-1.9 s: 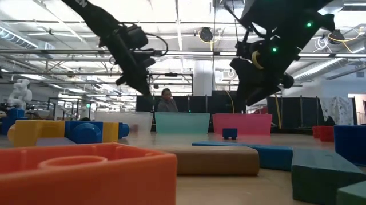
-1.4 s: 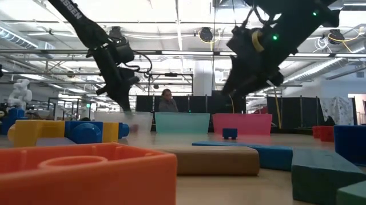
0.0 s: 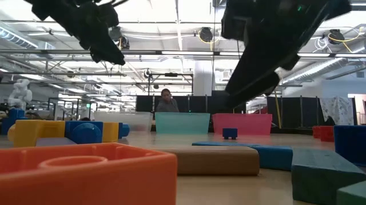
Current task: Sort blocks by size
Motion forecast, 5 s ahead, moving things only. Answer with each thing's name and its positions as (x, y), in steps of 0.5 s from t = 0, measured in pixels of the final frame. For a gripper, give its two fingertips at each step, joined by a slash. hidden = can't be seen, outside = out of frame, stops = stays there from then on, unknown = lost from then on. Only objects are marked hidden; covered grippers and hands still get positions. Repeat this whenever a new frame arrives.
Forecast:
flat blue wooden block: (245, 155) (245, 155) (244, 155) (233, 150) (207, 134) (188, 108) (170, 82) (159, 74) (158, 78) (156, 91) (136, 96)
robot's left gripper: (125, 64)/(124, 58) (127, 48)/(119, 42) (137, 73)/(127, 71) (144, 79)/(134, 77) (149, 72)/(142, 66) (158, 88)/(160, 68) (165, 82)/(166, 57) (166, 78)/(166, 68) (168, 80)/(168, 75) (157, 94)/(159, 92) (135, 96)/(137, 95)
robot's right gripper: (228, 94)/(227, 107) (252, 122)/(244, 129) (265, 149)/(259, 148) (266, 169)/(261, 162) (220, 141)/(221, 136) (201, 110)/(203, 105) (180, 84)/(183, 79) (173, 79)/(177, 74) (171, 81)/(179, 72) (189, 95)/(200, 86) (188, 106)/(199, 97)

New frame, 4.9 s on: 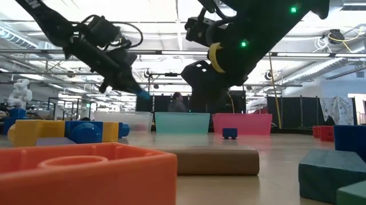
flat blue wooden block: (139, 92) (124, 109) (120, 121) hidden hidden hidden hidden hidden hidden hidden hidden
flat brown wooden block: (205, 161) (205, 161) (205, 161) (205, 161) (205, 161) (205, 161) (189, 157) (177, 131) (171, 92) (165, 79) (165, 76)
robot's left gripper: (139, 93)/(141, 92) (124, 111)/(126, 111) (121, 113)/(127, 111) (142, 77)/(144, 72) (147, 48)/(145, 41) (137, 46)/(131, 41) (137, 72)/(129, 71) (141, 77)/(137, 70) (150, 86)/(152, 68) (157, 89)/(161, 64) (157, 86)/(160, 58)
robot's right gripper: (191, 106)/(202, 97) (181, 105)/(193, 97) (179, 110)/(190, 102) (185, 101)/(188, 102) (230, 101)/(215, 108) (231, 151)/(216, 145) (226, 171)/(220, 163) (199, 124)/(200, 119) (188, 95)/(191, 90) (182, 87)/(185, 82) (180, 84)/(183, 79)

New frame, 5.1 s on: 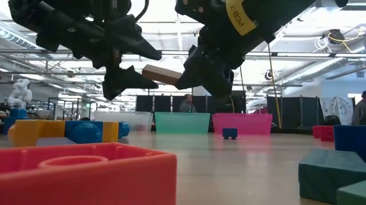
flat brown wooden block: (165, 76) (165, 75) (169, 79) (170, 84) (147, 92) (129, 110) hidden hidden hidden hidden hidden
dark teal wooden block: (332, 175) (332, 175) (332, 175) (332, 175) (332, 175) (332, 175) (332, 175) (332, 175) (332, 175) (332, 175) (300, 174)
robot's left gripper: (157, 85)/(160, 58) (159, 79)/(160, 72) (162, 79)/(163, 74) (166, 86)/(167, 82) (142, 91)/(144, 89) (123, 108)/(126, 107) (120, 113)/(127, 112) (139, 90)/(143, 85) (148, 69)/(147, 63) (144, 66)/(139, 63) (153, 67)/(147, 63)
robot's right gripper: (180, 84)/(183, 79) (180, 84)/(183, 79) (178, 83)/(186, 76) (218, 78)/(231, 72) (245, 102)/(252, 93) (221, 103)/(226, 103) (228, 106)/(228, 108) (283, 91)/(271, 100) (323, 100)/(287, 106) outside/(291, 160) (329, 179)/(302, 174)

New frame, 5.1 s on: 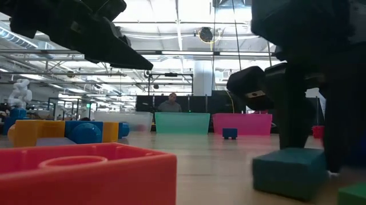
dark teal wooden block: (290, 172) (213, 89) (199, 77) (191, 69) (189, 67) (185, 65) (183, 65) (156, 81) (136, 98) (131, 107) hidden
robot's left gripper: (153, 66)/(147, 63) (150, 62)/(142, 62) (162, 55)/(157, 57) (181, 55)/(181, 60) (182, 58)/(182, 61) (182, 59)/(182, 61) (178, 62)/(179, 64) (150, 81)/(153, 83) (135, 99)/(139, 99) (129, 110)/(136, 110) (145, 90)/(150, 90)
robot's right gripper: (315, 172)/(294, 169) (233, 92)/(230, 90) (214, 80)/(214, 78) (208, 78)/(209, 76) (204, 74)/(206, 72) (200, 70)/(202, 68) (203, 74)/(206, 72) (222, 90)/(229, 86) (225, 96)/(233, 92) (225, 96)/(231, 93) (255, 97)/(243, 100)

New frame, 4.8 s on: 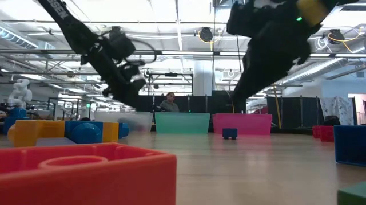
flat green wooden block: (356, 196) (356, 196) (356, 196) (356, 196) (296, 169) (208, 112) (191, 79) (190, 71) (192, 69) (175, 75) (159, 81)
robot's left gripper: (137, 106)/(142, 106) (157, 72)/(160, 69) (156, 41)/(155, 34) (151, 56)/(146, 50) (151, 71)/(141, 66) (166, 79)/(167, 62) (177, 92)/(185, 63) (187, 81)/(190, 61) (188, 74)/(189, 68) (191, 79)/(192, 74) (172, 79)/(174, 76)
robot's right gripper: (235, 103)/(233, 101) (306, 63)/(268, 80) outside/(359, 91) outside outside/(346, 182) (223, 113)/(221, 106) (209, 83)/(210, 77) (209, 78)/(210, 72) (209, 77)/(211, 71) (208, 80)/(213, 70) (221, 90)/(228, 82)

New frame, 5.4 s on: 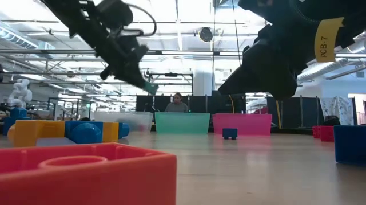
flat purple wooden block: (57, 145) (57, 145) (57, 145) (57, 145) (57, 145) (57, 145) (57, 145) (100, 145) (126, 145) (126, 145) (129, 145)
blue plastic brick with round stud: (84, 133) (84, 133) (84, 133) (84, 133) (84, 133) (84, 133) (84, 133) (136, 135) (144, 136) stops
robot's left gripper: (143, 87)/(145, 86) (128, 104)/(130, 104) (122, 107)/(128, 107) (108, 82)/(112, 81) (94, 59)/(92, 55) (73, 66)/(68, 62) (61, 81)/(55, 78) (64, 85)/(56, 83) (76, 84)/(69, 81) (80, 95)/(72, 93) (100, 81)/(89, 81)
robot's right gripper: (221, 90)/(228, 82) (218, 96)/(226, 89) (197, 103)/(206, 98) (135, 69)/(144, 74) (10, 67)/(37, 74) outside outside (68, 147)/(88, 137) (119, 92)/(138, 95) (102, 124)/(140, 127) (128, 154)/(154, 149)

